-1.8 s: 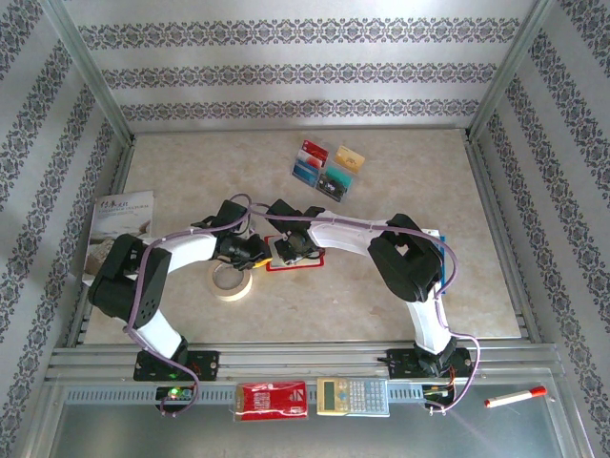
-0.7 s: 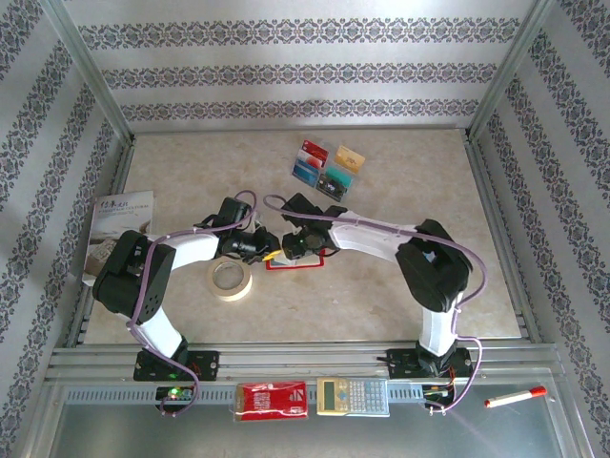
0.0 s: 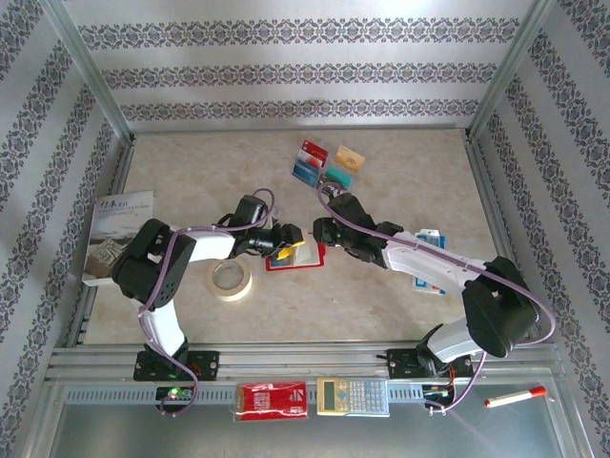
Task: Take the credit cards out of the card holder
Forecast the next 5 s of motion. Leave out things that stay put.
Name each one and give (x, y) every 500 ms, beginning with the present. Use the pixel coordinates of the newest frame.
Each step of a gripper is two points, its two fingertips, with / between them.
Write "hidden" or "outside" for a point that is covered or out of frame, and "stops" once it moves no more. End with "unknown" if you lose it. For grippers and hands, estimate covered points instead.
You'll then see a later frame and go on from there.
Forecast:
robot's left gripper: (294, 250)/(304, 242) (295, 243)/(306, 234) (305, 246)/(314, 236) (281, 228)/(291, 219) (258, 245)/(265, 240) (267, 255)/(273, 250) (270, 259)/(276, 255) (273, 256)/(276, 254) (279, 253)/(283, 251) (292, 250)/(296, 247) (297, 250)/(302, 247)
robot's right gripper: (319, 228)/(333, 228) (319, 228)/(333, 228) (318, 228)/(333, 228) (303, 236)/(317, 234) (287, 257)/(300, 252) (293, 257)/(302, 253) (294, 256)/(303, 253) (294, 256)/(303, 253) (296, 254)/(303, 253) (302, 233)/(310, 233) (306, 239)/(314, 240)

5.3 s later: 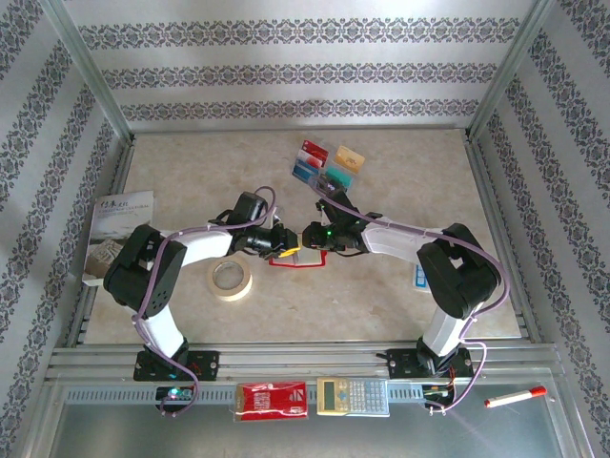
robot's left gripper: (297, 249)/(300, 247) (277, 254)/(284, 252) (270, 250)/(275, 249) (276, 252)/(279, 251) (273, 256)/(276, 255) (273, 256)/(275, 255) (273, 256)/(275, 255) (273, 256)/(275, 255) (268, 253)/(273, 252) (278, 249)/(281, 248) (278, 250)/(281, 249)
robot's right gripper: (305, 241)/(313, 242) (304, 243)/(311, 244) (297, 247)/(303, 248) (295, 248)/(299, 248) (292, 250)/(296, 251) (292, 250)/(296, 251) (292, 250)/(296, 251) (292, 251)/(294, 252) (299, 248)/(300, 248) stops

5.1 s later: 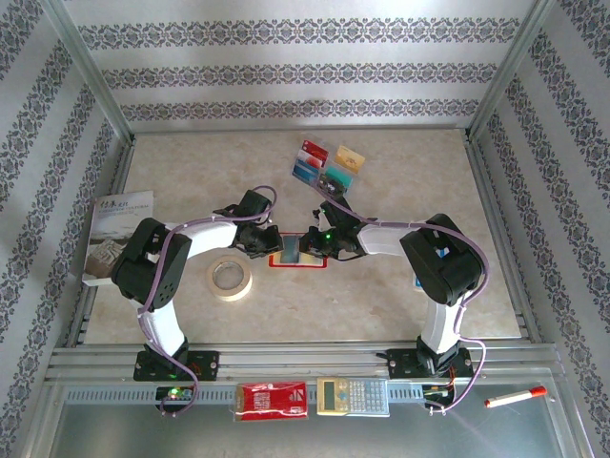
red card holder: (297, 250) (300, 246) (303, 242) stops
blue credit card: (290, 249) (295, 240) (299, 231) (304, 222) (298, 212) (292, 204) (290, 201) (294, 191) (303, 174) (305, 168) (306, 167)
robot's left gripper: (278, 250)/(281, 249) (278, 251)/(281, 250) (276, 250)/(283, 248) (269, 229)/(288, 222) (283, 221)/(296, 213) (291, 208)/(291, 208) (286, 201)/(286, 200) (249, 217)/(263, 204) (228, 234)/(252, 219) (231, 232)/(256, 218) (233, 234)/(257, 220)
robot's right gripper: (300, 250)/(301, 251) (297, 249)/(301, 251) (305, 248)/(306, 248) (311, 222)/(312, 223) (302, 216)/(302, 216) (304, 207)/(304, 208) (297, 206)/(297, 206) (302, 200)/(303, 200) (310, 178)/(310, 178) (311, 166)/(311, 165) (312, 166)/(312, 165)

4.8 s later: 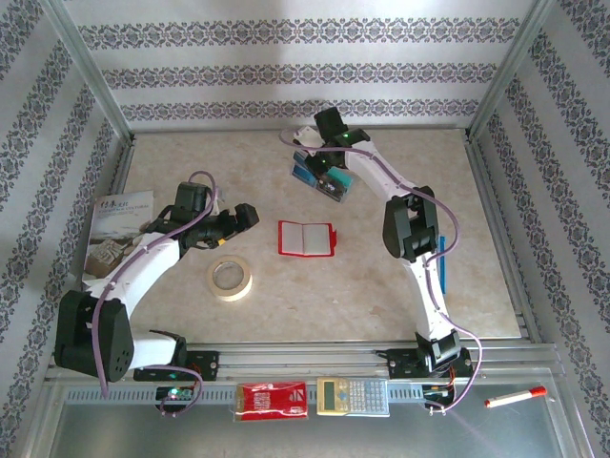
robot's left gripper: (233, 233)/(257, 220) (233, 234)/(257, 220) (235, 239)/(258, 224) (234, 239)/(258, 224) (221, 224)/(247, 211) (213, 227)/(240, 214) (210, 233)/(237, 218) (210, 234)/(238, 220) (211, 235)/(238, 221) (187, 217)/(218, 203) (152, 231)/(187, 218)
robot's right gripper: (312, 165)/(312, 165) (312, 169)/(313, 168) (314, 172)/(315, 171) (315, 168)/(318, 165) (316, 147)/(329, 142) (283, 231)/(302, 223) (284, 248)/(305, 242) (290, 248)/(304, 244) (290, 247)/(304, 243) (312, 179)/(344, 175) (408, 200)/(446, 206)

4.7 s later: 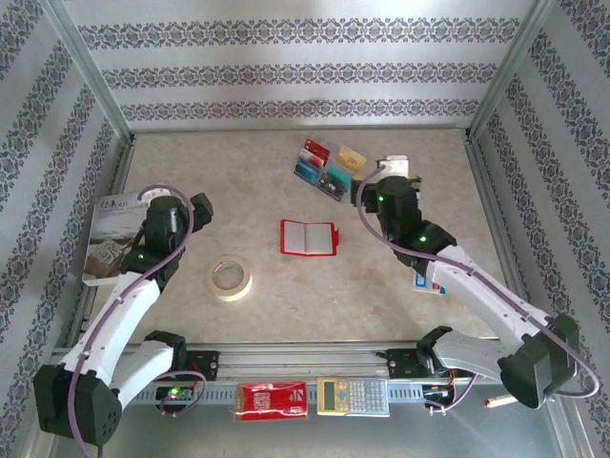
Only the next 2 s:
robot's left gripper: (166, 214)/(199, 199) (151, 235)/(186, 224) (166, 226)/(200, 223) (175, 212)/(208, 210) (179, 212)/(212, 212)
robot's right gripper: (361, 178)/(400, 177) (419, 219)/(455, 229) (408, 212)/(442, 219) (399, 215)/(432, 218) (401, 212)/(434, 216)

